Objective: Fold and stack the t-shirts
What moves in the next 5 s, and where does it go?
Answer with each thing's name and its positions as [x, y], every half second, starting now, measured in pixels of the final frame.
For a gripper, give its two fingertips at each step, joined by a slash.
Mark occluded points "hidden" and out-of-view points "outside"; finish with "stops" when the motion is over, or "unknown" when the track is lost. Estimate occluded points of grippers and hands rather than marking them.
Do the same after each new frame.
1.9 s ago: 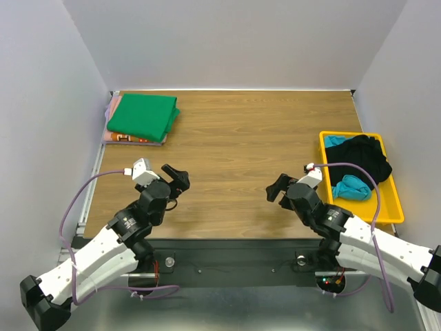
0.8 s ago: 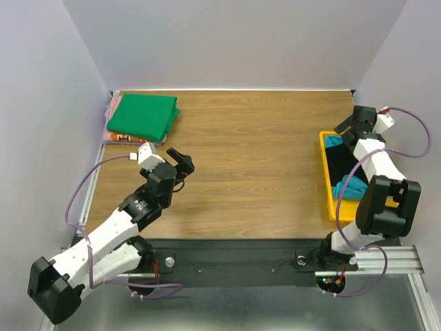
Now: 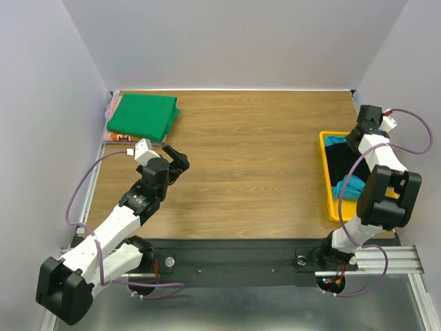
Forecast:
black t-shirt: [358, 159] [369, 134] [350, 99] [237, 114] [200, 139] [224, 151] [235, 155] [236, 156] [234, 155] [224, 153] [221, 158]
robot's left gripper: [167, 167]/[185, 155] [169, 168]/[186, 155] [166, 166]/[183, 154] [158, 174]/[174, 159] [151, 183]/[165, 166] [158, 189]/[174, 173] [181, 185]/[199, 173] [200, 178]/[205, 175] [203, 173]/[203, 173] [195, 168]/[195, 168] [181, 159]/[181, 159]
robot's right gripper: [354, 145]/[354, 145] [387, 88]/[387, 88] [345, 28]/[345, 28] [202, 51]/[202, 51] [227, 96]/[227, 96] [295, 163]/[297, 164] [283, 154]/[305, 162] [260, 169]/[282, 174] [255, 165]/[274, 173] [263, 164]/[267, 167] [281, 144]/[281, 144]

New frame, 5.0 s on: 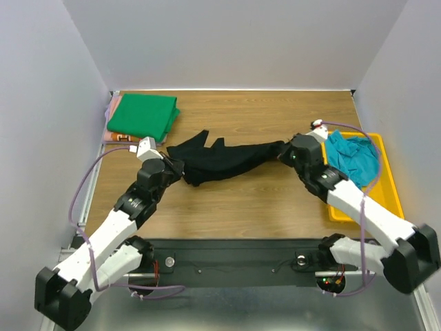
black t-shirt: [220, 159] [230, 147] [241, 155] [252, 168] [252, 171] [252, 171] [252, 171] [249, 170] [251, 167] [252, 167] [252, 160]
robot's left gripper: [182, 161]/[182, 161] [150, 127]/[150, 127] [125, 132]/[125, 132] [177, 110]/[196, 102] [172, 123]/[193, 114] [192, 140]/[213, 135] [202, 122]/[222, 117] [177, 107]/[194, 99] [186, 91]/[203, 82] [185, 120]/[206, 114] [172, 176]/[192, 166]
robot's right gripper: [280, 147]/[280, 147] [332, 102]/[332, 102] [390, 83]/[390, 83] [311, 67]/[311, 67] [273, 104]/[295, 109] [261, 168]/[281, 173] [265, 178]/[284, 185] [266, 177]/[285, 185] [269, 176]/[288, 184] [268, 176]/[289, 181] [257, 194]/[279, 198]

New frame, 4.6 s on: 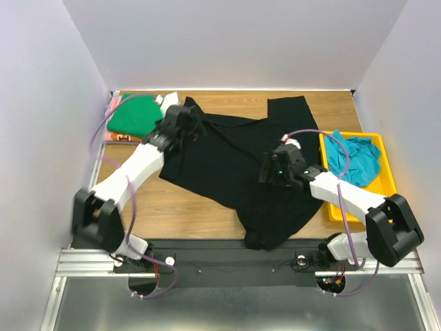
black t-shirt: [252, 167] [252, 157] [252, 147] stops
robot's left gripper: [178, 138]/[200, 129] [172, 175]/[192, 164] [168, 177]/[187, 165] [169, 184]/[188, 171] [167, 186]/[185, 172] [169, 190]/[188, 177] [187, 185]/[208, 177] [191, 185]/[209, 180] [193, 184]/[207, 180] [180, 183]/[187, 180] [155, 181]/[162, 176]
robot's right gripper: [259, 176]/[280, 180] [263, 185]/[284, 191] [268, 151]/[289, 154] [265, 176]/[286, 179] [237, 212]/[258, 208] [246, 202]/[269, 203] [269, 207]/[288, 210] [290, 205]/[290, 205] stops

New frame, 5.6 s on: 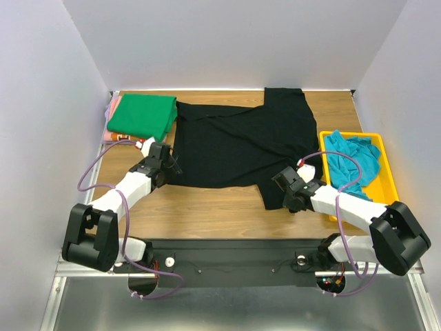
black t-shirt: [251, 144] [251, 144] [251, 144] [249, 147] [246, 149] [246, 150] [246, 150] [243, 150] [242, 147] [245, 148] [246, 167]
robot's left gripper: [167, 179]/[179, 171] [177, 180]/[188, 174] [181, 177]/[181, 177] [166, 170]/[166, 170] [169, 186]/[169, 186] [170, 191]/[174, 187] [171, 189]/[173, 188] [152, 182]/[152, 182] [156, 183]/[156, 183] [149, 125]/[149, 125] [81, 131]/[81, 131]
robot's right gripper: [292, 204]/[292, 204] [292, 204]/[292, 204] [292, 204]/[292, 204] [294, 203]/[294, 203] [297, 200]/[297, 200] [299, 199]/[299, 199] [299, 199]/[299, 199] [299, 199]/[299, 199] [299, 198]/[299, 198] [333, 112]/[333, 112] outside

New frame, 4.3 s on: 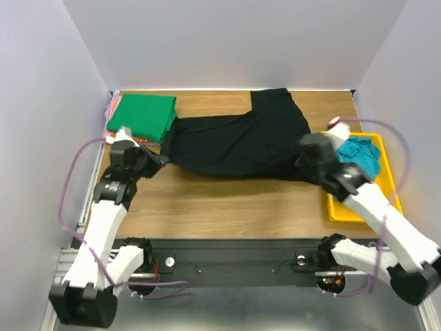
black t-shirt: [245, 141] [246, 160] [246, 179] [245, 195] [242, 196] [241, 197] [244, 184] [246, 174] [245, 172] stops
robot's left gripper: [166, 157]/[166, 157] [90, 130]/[90, 130] [129, 102]/[129, 102] [159, 139]/[174, 123] [160, 132]/[178, 117] [175, 144]/[194, 134] [177, 137]/[195, 128] [174, 125]/[192, 117] [183, 126]/[202, 119] [180, 144]/[199, 136] [171, 148]/[189, 139]
robot's right gripper: [304, 153]/[304, 153] [432, 70]/[432, 70] [360, 47]/[360, 47] [297, 98]/[319, 104] [286, 113]/[308, 121] [278, 141]/[299, 147] [277, 123]/[296, 127] [271, 111]/[290, 112] [275, 111]/[295, 112] [291, 139]/[311, 147] [295, 129]/[313, 136]

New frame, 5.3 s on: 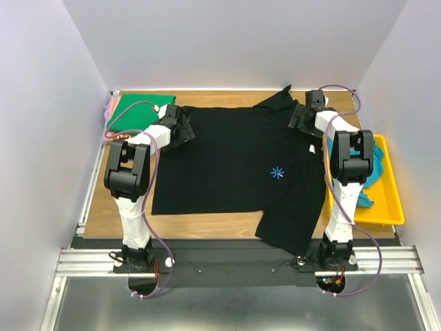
black t-shirt: [245, 167] [245, 167] [245, 167] [245, 167] [245, 167] [245, 167] [245, 167] [245, 167] [245, 166] [245, 159] [244, 153]
robot's left gripper: [172, 147]/[190, 138] [157, 169]/[175, 154] [158, 210]/[168, 190] [160, 214]/[175, 196] [166, 206]/[167, 205] [165, 204]/[165, 204] [163, 203]/[163, 203] [163, 203]/[163, 203] [162, 203]/[162, 203] [162, 202]/[162, 202] [164, 189]/[164, 189]
robot's right gripper: [293, 128]/[312, 134] [285, 126]/[306, 133] [284, 151]/[305, 159] [286, 151]/[306, 160] [286, 152]/[306, 160] [259, 175]/[282, 177] [261, 243]/[284, 234] [270, 249]/[289, 242] [281, 242]/[286, 241] [280, 229]/[280, 229] [280, 189]/[280, 189]

